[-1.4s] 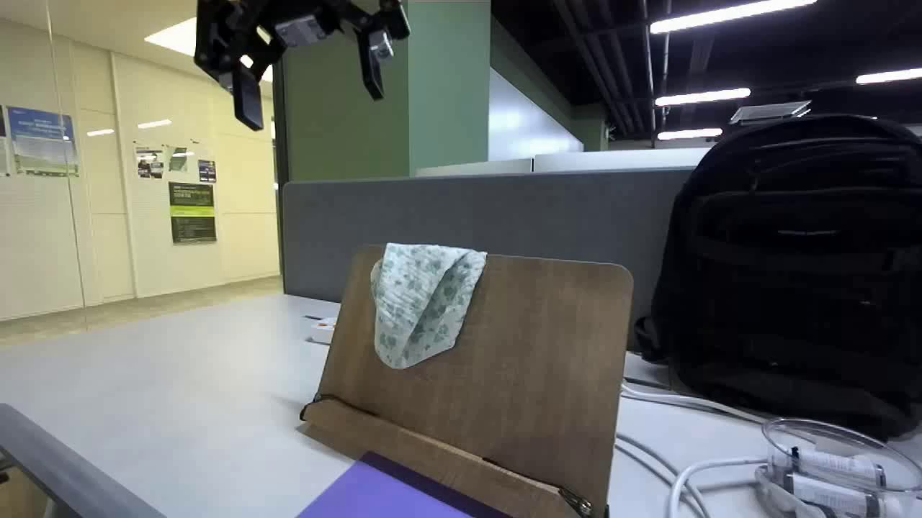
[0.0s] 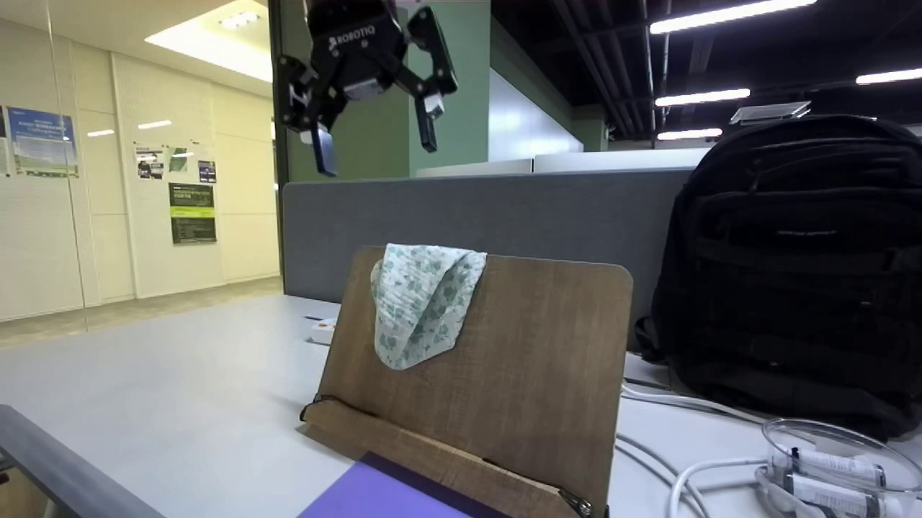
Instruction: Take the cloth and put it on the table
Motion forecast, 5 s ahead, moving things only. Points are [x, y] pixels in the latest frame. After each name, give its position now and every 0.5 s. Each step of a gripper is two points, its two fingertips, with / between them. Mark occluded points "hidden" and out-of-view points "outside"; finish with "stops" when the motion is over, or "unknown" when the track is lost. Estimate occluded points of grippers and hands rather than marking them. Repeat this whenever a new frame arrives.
white cloth with green pattern: [424, 302] [424, 302] [424, 302] [424, 302] [423, 302] [421, 303] [402, 292] [351, 268] [304, 321] [283, 363] [280, 374]
gripper: [428, 149]/[334, 172] [460, 205]/[385, 208] [475, 218]/[403, 222] [472, 238]/[403, 243] [459, 275]/[406, 278] [439, 282]/[421, 283] [408, 269]/[407, 269] [350, 216]/[349, 216] [303, 261]/[302, 261] [284, 324]/[283, 324] [291, 337]/[269, 339]

